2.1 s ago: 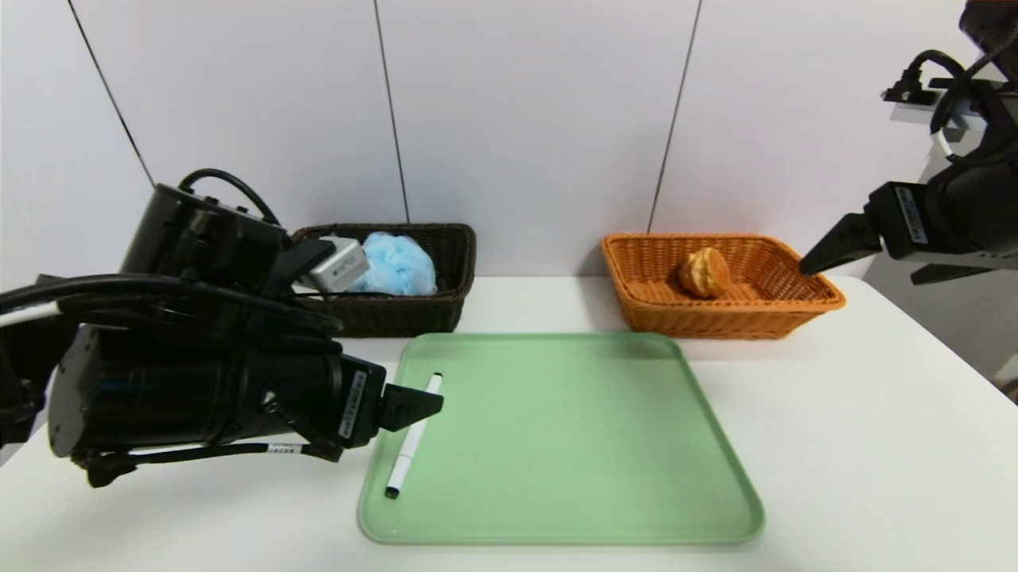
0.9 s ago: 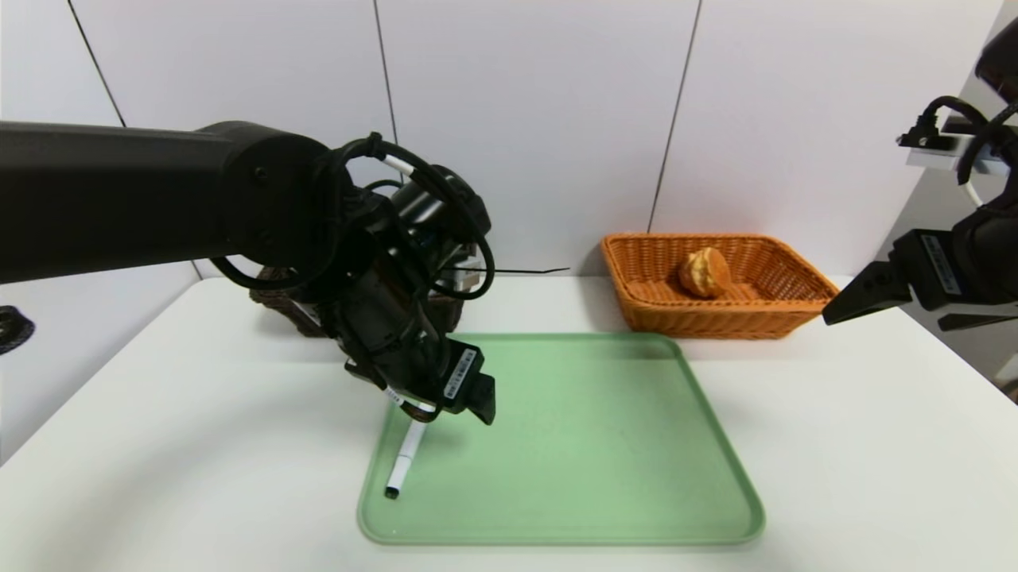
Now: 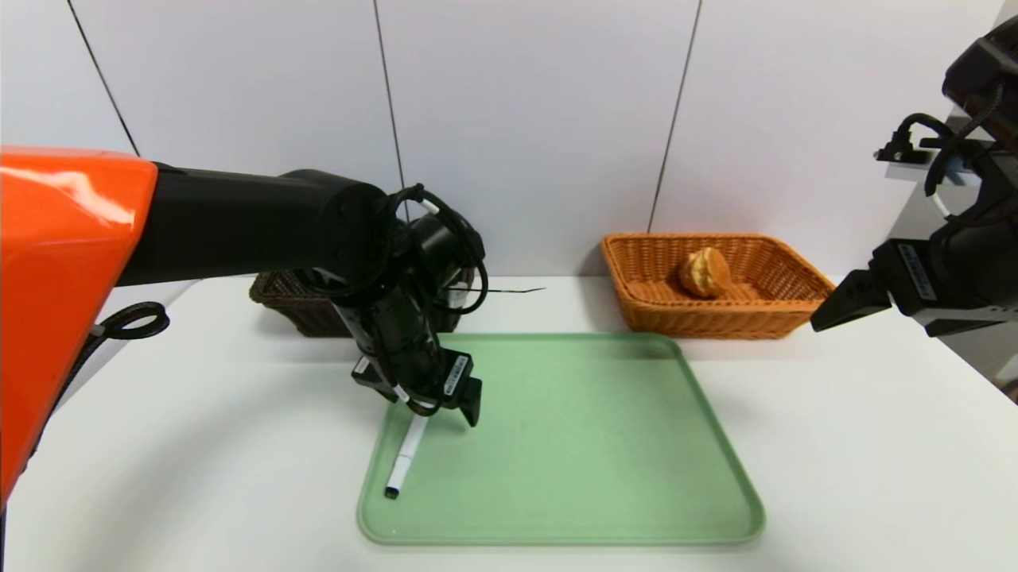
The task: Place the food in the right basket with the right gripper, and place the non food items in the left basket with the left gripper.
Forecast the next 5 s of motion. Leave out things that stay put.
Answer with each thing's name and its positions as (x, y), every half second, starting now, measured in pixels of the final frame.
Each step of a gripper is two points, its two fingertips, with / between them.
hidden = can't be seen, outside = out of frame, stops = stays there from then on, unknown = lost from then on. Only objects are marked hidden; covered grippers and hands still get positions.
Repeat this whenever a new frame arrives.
left gripper: (472, 427)/(393, 408) (461, 435)/(382, 413) (461, 434)/(383, 412) (465, 434)/(386, 411) (459, 426)/(384, 404) (457, 413)/(381, 392) (460, 401)/(379, 381) (465, 401)/(382, 382) (471, 410)/(390, 390) (478, 419)/(396, 399) (478, 426)/(398, 405)
right gripper: (811, 326)/(926, 331) (810, 327)/(924, 332) (807, 329)/(920, 333) (802, 331)/(916, 336) (797, 333)/(912, 337) (794, 334)/(908, 337) stops

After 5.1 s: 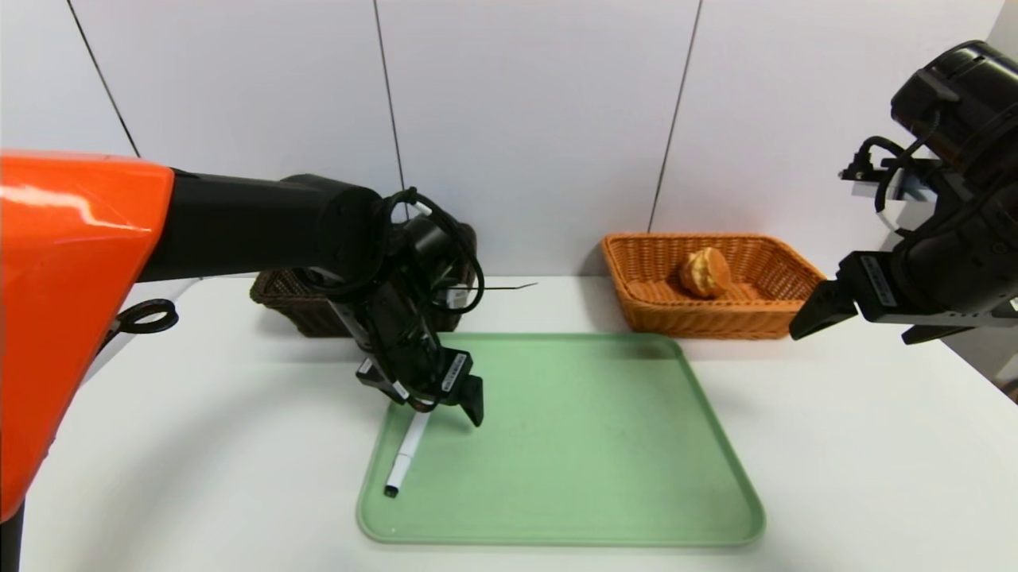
white marker pen: (414, 434) (414, 434) (414, 434) (414, 434) (414, 434) (414, 434) (414, 434) (415, 434) (416, 434) (420, 433) (428, 415)
left gripper: (477, 427)/(398, 407) (476, 430)/(398, 410) (474, 435)/(396, 414) (471, 441)/(393, 419) (469, 442)/(393, 419) (469, 443)/(393, 419) (456, 440)/(398, 422) (439, 436)/(404, 425) (425, 432)/(409, 427) (430, 430)/(414, 425) (438, 410)/(422, 405)

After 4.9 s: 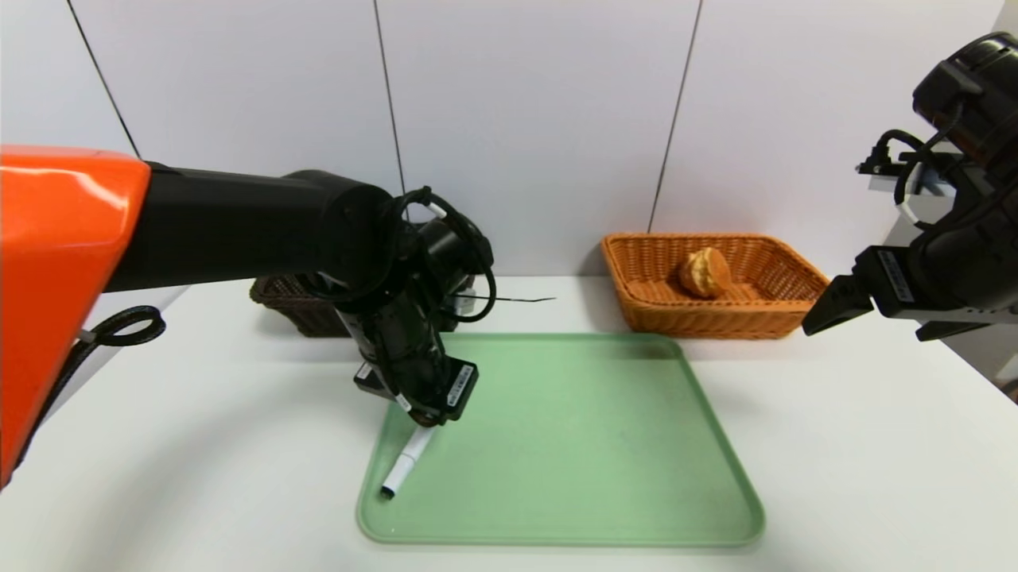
white marker pen: (423, 432) (443, 367) (395, 310) (331, 255) (276, 209) (286, 225) (295, 240) (304, 255) (314, 270) stops
left gripper: (433, 429)/(417, 424) (454, 359)/(438, 353) (406, 303)/(390, 298) (341, 250)/(325, 248) (286, 207)/(270, 207) (295, 222)/(279, 222) (305, 237)/(289, 237) (319, 240)/(291, 241) (335, 239)/(291, 240) (328, 196)/(279, 199) (267, 203)/(194, 200)
right gripper: (803, 329)/(916, 334) (813, 324)/(927, 330) (812, 319)/(927, 324) (809, 314)/(926, 317) (806, 310)/(924, 311) (806, 308)/(923, 309) (805, 306)/(923, 307) (805, 304)/(923, 306) (805, 304)/(923, 305) (808, 298)/(926, 299) (811, 262)/(924, 256)

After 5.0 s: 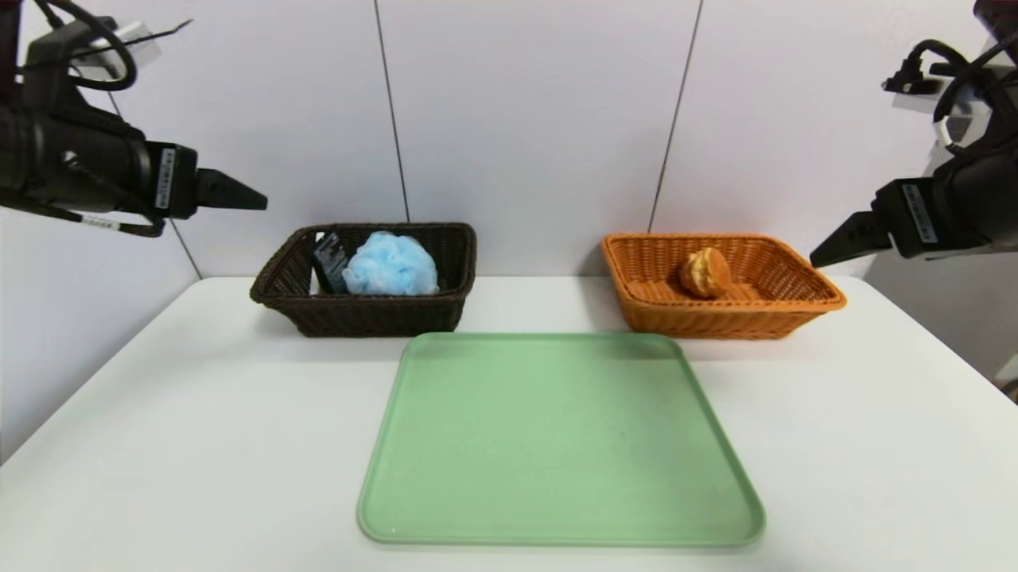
left gripper: (267, 203)/(194, 200) (114, 281)/(19, 285) outside outside outside outside outside outside outside outside outside
right gripper: (811, 262)/(924, 256) (887, 258)/(1005, 251) outside outside outside outside outside outside outside outside outside

